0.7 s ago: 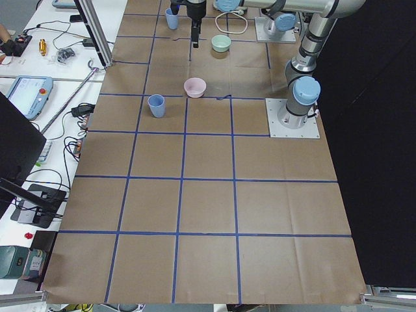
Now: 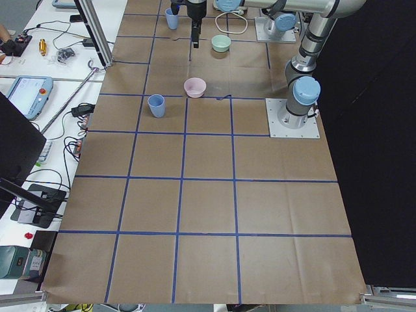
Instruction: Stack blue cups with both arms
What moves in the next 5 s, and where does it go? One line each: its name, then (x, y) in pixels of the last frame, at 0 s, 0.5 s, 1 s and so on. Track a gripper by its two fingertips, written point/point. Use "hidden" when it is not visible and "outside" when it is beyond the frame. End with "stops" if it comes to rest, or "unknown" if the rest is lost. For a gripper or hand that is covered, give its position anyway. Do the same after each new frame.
blue cup: (157, 106) (157, 106) (157, 106) (157, 106) (156, 104) (156, 103) (157, 91) (161, 67) (163, 60) (166, 59) (168, 58)
right gripper: (196, 48)/(195, 45) (180, 65)/(179, 62) (164, 82)/(162, 78) (152, 95)/(151, 91) (154, 96)/(152, 93) (155, 97)/(154, 95) (158, 86)/(157, 84) (162, 62)/(160, 59) (165, 54)/(164, 51) (168, 51)/(167, 47) (171, 48)/(170, 44)

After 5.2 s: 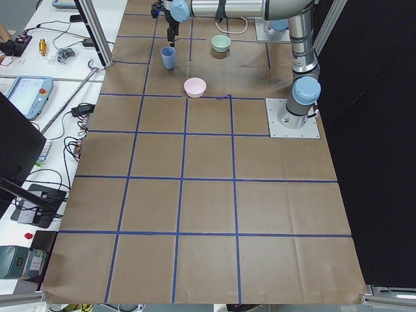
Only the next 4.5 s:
blue cup: hidden hidden (168, 32) (169, 37) (169, 45) (169, 50) stops
left gripper: outside outside (170, 26)/(170, 24) (169, 31)/(169, 29) (169, 40)/(169, 38) (167, 39)/(167, 37) (163, 29)/(162, 27) outside outside outside
right gripper: (172, 47)/(171, 43) (180, 47)/(178, 43) (187, 48)/(186, 44) (191, 48)/(190, 44) (193, 47)/(193, 44) stops

